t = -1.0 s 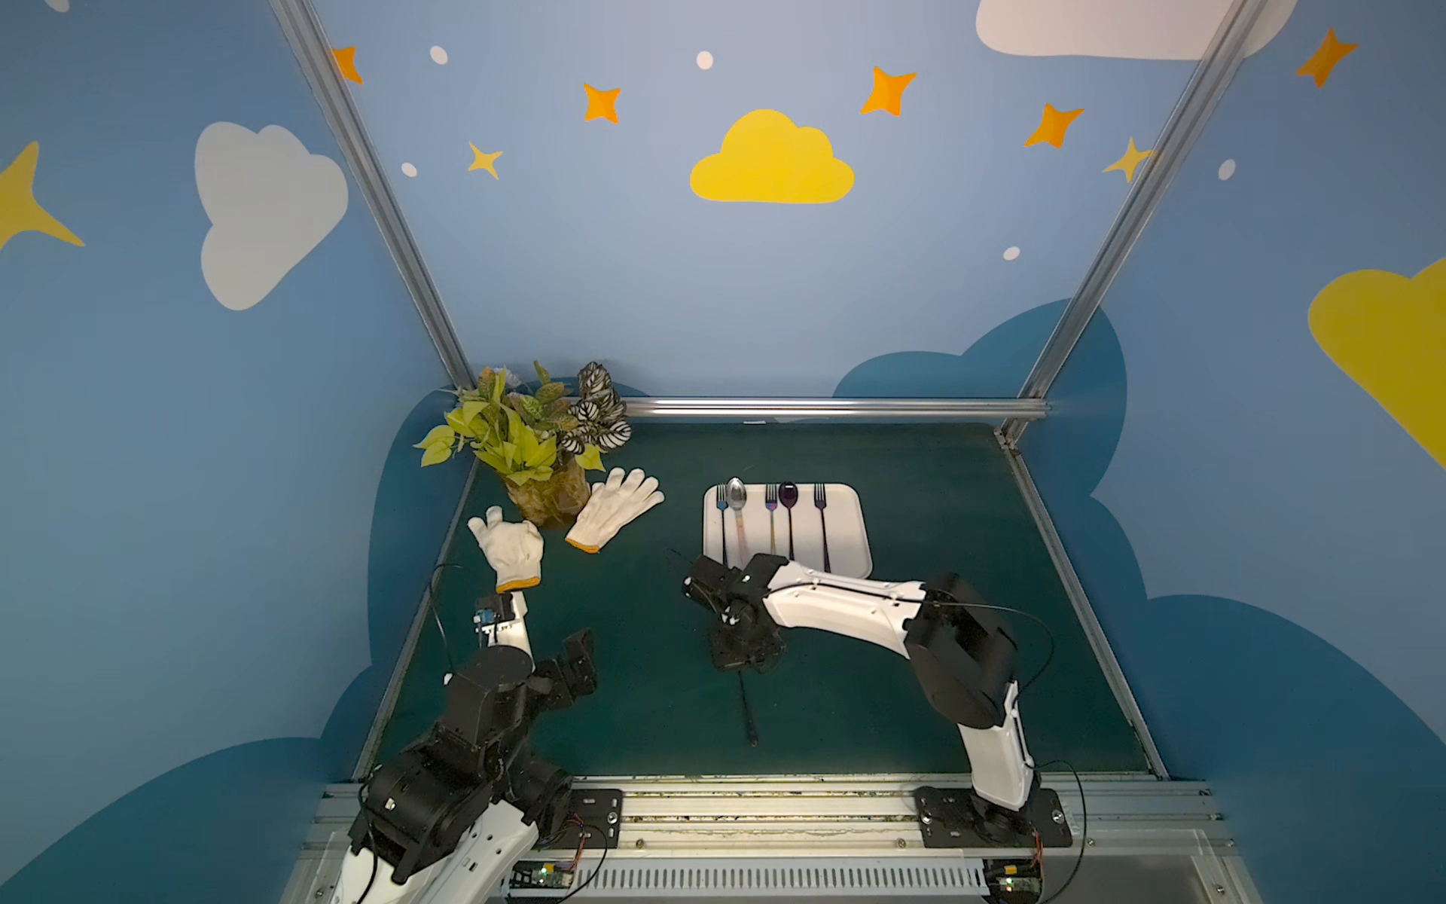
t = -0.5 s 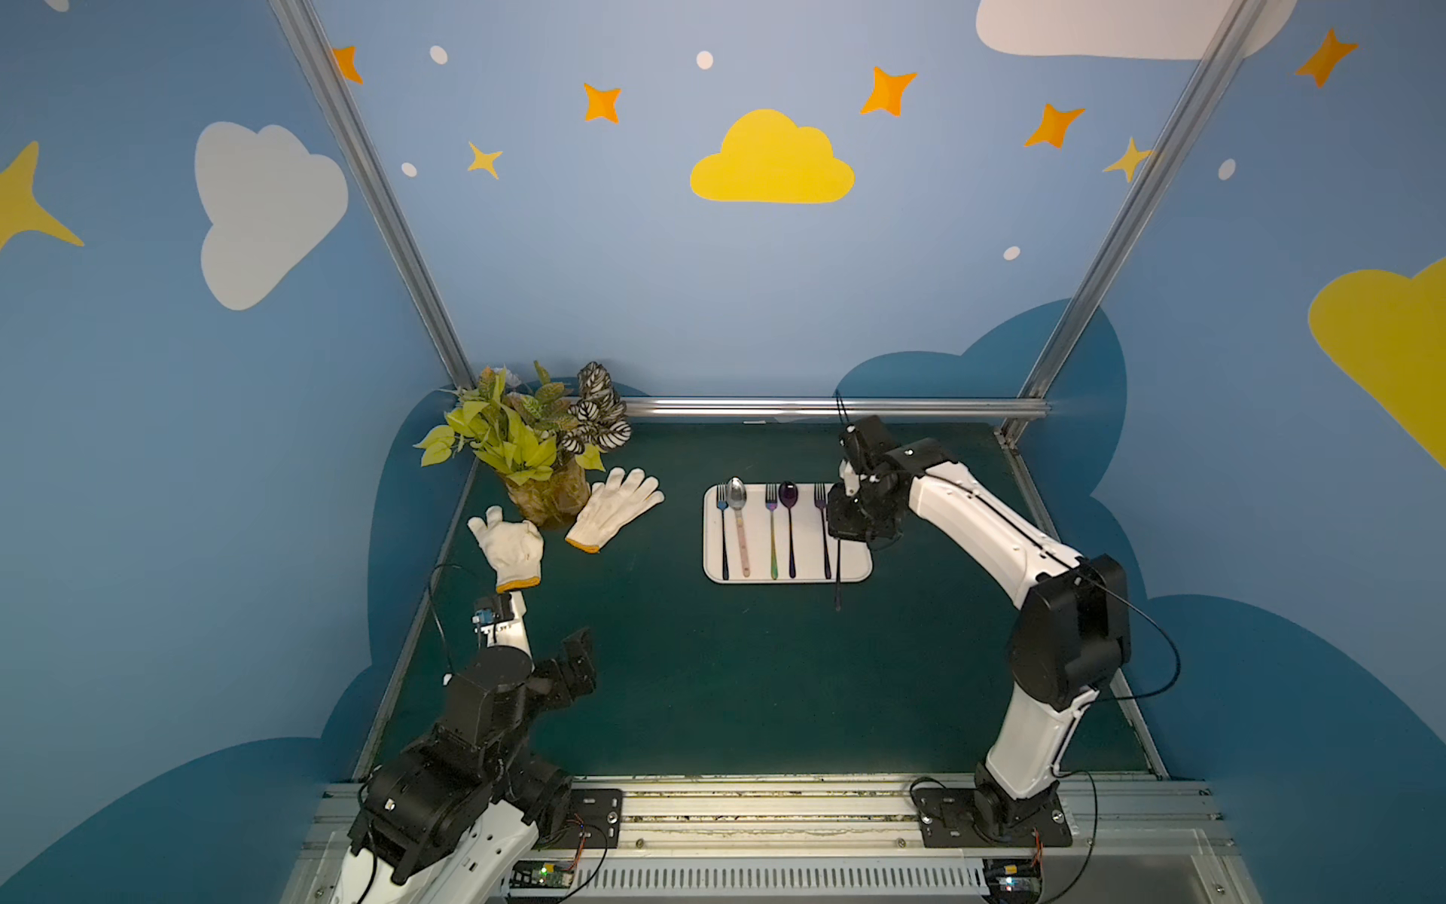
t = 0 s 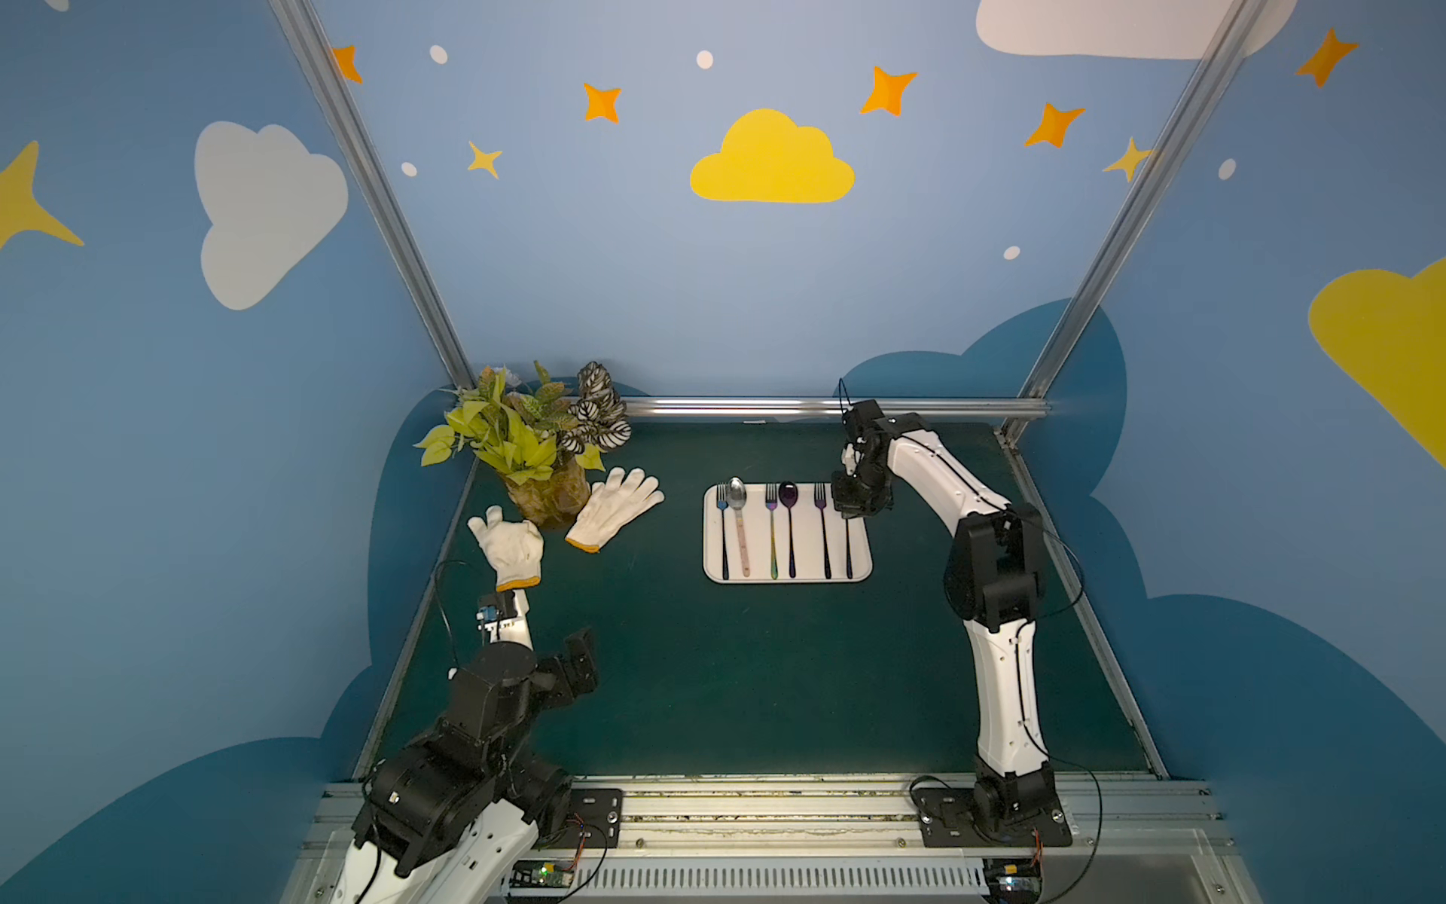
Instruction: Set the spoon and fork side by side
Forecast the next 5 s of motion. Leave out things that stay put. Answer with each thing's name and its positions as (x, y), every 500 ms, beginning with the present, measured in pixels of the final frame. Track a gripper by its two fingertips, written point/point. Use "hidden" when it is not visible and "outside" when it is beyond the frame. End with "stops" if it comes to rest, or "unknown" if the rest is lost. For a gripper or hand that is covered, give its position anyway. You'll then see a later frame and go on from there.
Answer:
left gripper: (585, 633)/(592, 676) (585, 633)/(592, 676) (585, 633)/(594, 676) (587, 633)/(594, 676) (587, 633)/(594, 676) (603, 628)/(607, 669) (626, 613)/(625, 649) (633, 594)/(630, 622) (633, 580)/(630, 607) (633, 565)/(630, 592) (633, 565)/(630, 592)
right gripper: (841, 513)/(854, 513) (838, 511)/(852, 511) (836, 518)/(850, 518) (834, 517)/(847, 517) (830, 513)/(849, 514) (860, 500)/(872, 512) (914, 518)/(910, 545) (929, 583)/(926, 610) (923, 569)/(921, 594) stops

